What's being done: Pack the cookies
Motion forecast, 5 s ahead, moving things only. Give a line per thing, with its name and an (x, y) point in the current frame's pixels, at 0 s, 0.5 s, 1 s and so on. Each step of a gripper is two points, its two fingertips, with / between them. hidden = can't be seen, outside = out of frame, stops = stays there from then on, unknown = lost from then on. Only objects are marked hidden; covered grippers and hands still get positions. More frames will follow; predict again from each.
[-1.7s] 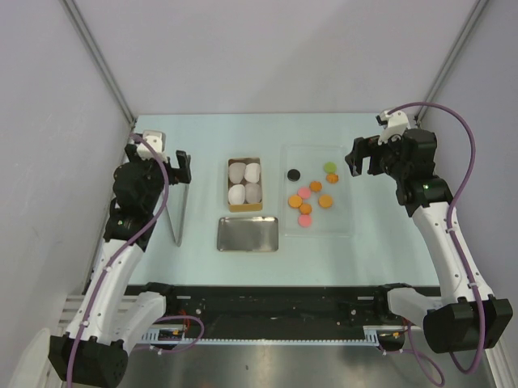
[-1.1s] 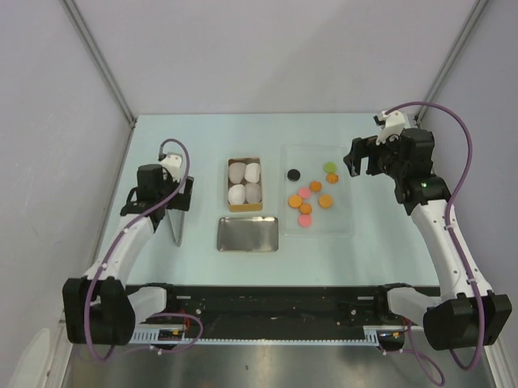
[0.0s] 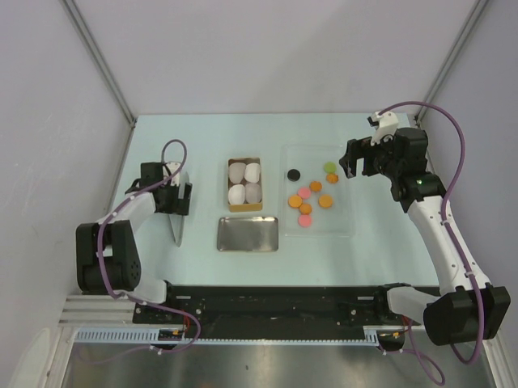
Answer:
metal tongs: (176, 205) (176, 205) (175, 205) (198, 192) (225, 176) (253, 159) (296, 158) (339, 178) (351, 193) (353, 197) (355, 202)
robot's left gripper: (162, 208)/(187, 211) (164, 208)/(185, 210) (170, 210)/(182, 211) (169, 188)/(181, 189) (189, 166)/(201, 169) (243, 147)/(253, 150) (292, 154)/(301, 159) (337, 177)/(345, 184) (347, 194)/(356, 201) (350, 200)/(361, 208) (348, 203)/(359, 211)
robot's right gripper: (340, 161)/(367, 152) (340, 161)/(367, 153) (340, 161)/(366, 153) (340, 162)/(366, 153) (341, 162)/(367, 154) (360, 154)/(390, 151) (389, 152)/(421, 153) (389, 163)/(416, 169) (390, 169)/(415, 178) (389, 176)/(414, 185) (387, 182)/(413, 190)

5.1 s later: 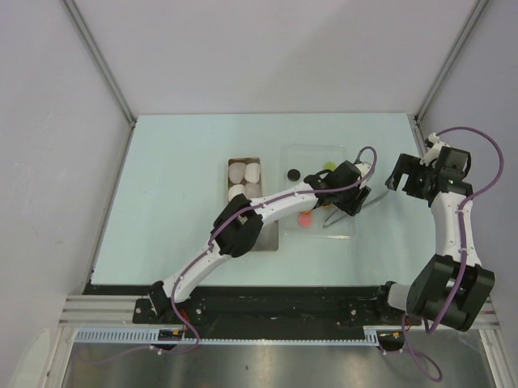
metal tongs: (355, 202) (355, 201) (354, 200) (354, 200) (353, 200) (354, 201) (359, 203) (370, 197) (383, 187) (388, 181) (387, 190)
robot's left gripper: (347, 202)/(360, 211) (342, 203)/(357, 214) (340, 194)/(358, 208) (314, 191)/(331, 207) (276, 167)/(296, 183) (265, 159)/(285, 175) (259, 155)/(281, 170) (257, 154)/(279, 169) (256, 154)/(277, 169) (254, 154)/(275, 170) (251, 157)/(272, 172)
robot's right gripper: (387, 182)/(414, 190) (386, 185)/(413, 193) (381, 186)/(408, 192) (366, 193)/(388, 198) (359, 204)/(377, 208) (358, 207)/(370, 209) (365, 202)/(370, 203) (374, 194)/(374, 194) (390, 184)/(390, 184) (396, 172)/(396, 172) (396, 181)/(396, 181)

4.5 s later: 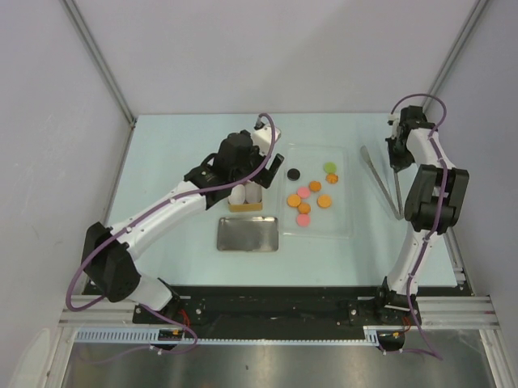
metal tongs: (388, 181) (387, 190) (387, 192) (388, 193) (388, 193) (388, 193) (388, 193) (388, 193) (390, 194) (393, 194) (393, 191)
robot's left gripper: (254, 154)/(275, 169) (251, 157)/(273, 172) (251, 158)/(272, 173) (248, 156)/(269, 172) (244, 159)/(264, 175) stops
robot's right gripper: (397, 171)/(397, 171) (396, 180)/(396, 180) (392, 184)/(400, 182) (395, 182)/(412, 178) (388, 206)/(410, 199) (388, 211)/(409, 203) (389, 212)/(408, 204) (391, 211)/(407, 204) (393, 211)/(404, 205) (396, 211)/(402, 208) (398, 201)/(403, 198)

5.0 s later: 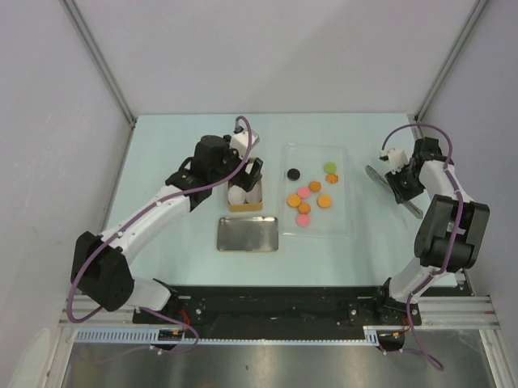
metal tongs: (393, 191) (393, 182) (393, 171) (381, 169) (362, 175) (357, 174) stops
robot's right gripper: (398, 201)/(403, 198) (399, 189)/(405, 185) (397, 177)/(404, 174) (386, 175)/(394, 171) (365, 185)/(374, 178) (359, 181)/(368, 174) (359, 180)/(368, 173) (358, 181)/(367, 175) (360, 182)/(369, 177) (360, 184)/(369, 180) (361, 185)/(367, 182)

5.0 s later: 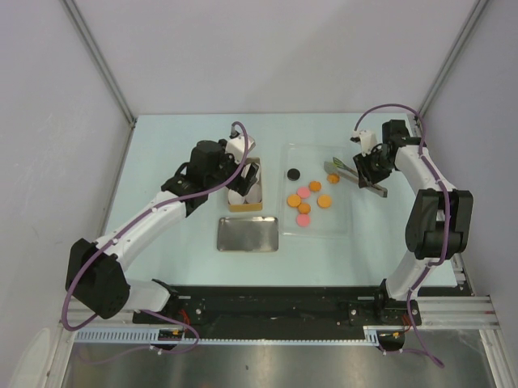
metal tongs: (355, 177) (354, 173) (342, 167) (307, 162) (279, 163) (270, 165) (266, 166) (262, 166) (261, 167) (261, 167) (275, 159)
green round cookie: (333, 166) (331, 164) (318, 157) (280, 155) (251, 159) (242, 165) (240, 166) (237, 167) (237, 168) (236, 173) (236, 174)
robot's left gripper: (236, 164)/(256, 179) (236, 165)/(256, 180) (231, 161)/(251, 175) (204, 151)/(228, 159) (193, 151)/(217, 158) stops
robot's right gripper: (360, 186)/(367, 182) (359, 183)/(365, 179) (349, 173)/(355, 170) (313, 167)/(318, 161) (287, 171)/(291, 165) (276, 169)/(280, 163) (274, 171)/(277, 165) (270, 171)/(273, 165) (269, 174)/(274, 166) (269, 174)/(274, 165) (282, 166)/(287, 157)

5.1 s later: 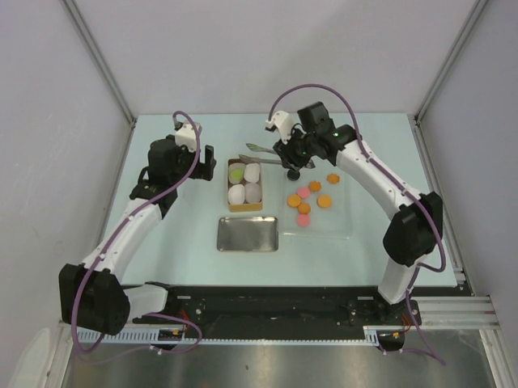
metal tongs: (277, 158) (314, 165) (320, 175) (321, 176) (320, 176) (321, 178) (321, 178) (320, 178) (317, 171) (300, 168) (284, 170)
black round cookie: (294, 175) (294, 175) (294, 175) (294, 175) (294, 175) (294, 175) (295, 174) (293, 172) (289, 164) (270, 163) (255, 166)
robot's right gripper: (284, 165)/(290, 157) (321, 172)/(328, 165) (327, 185)/(334, 178) (327, 184)/(334, 177) (326, 184)/(334, 177) (327, 186)/(335, 179) (327, 185)/(334, 179) (327, 185)/(332, 180) (329, 176)/(334, 171) (302, 170)/(307, 164) (289, 176)/(293, 170)

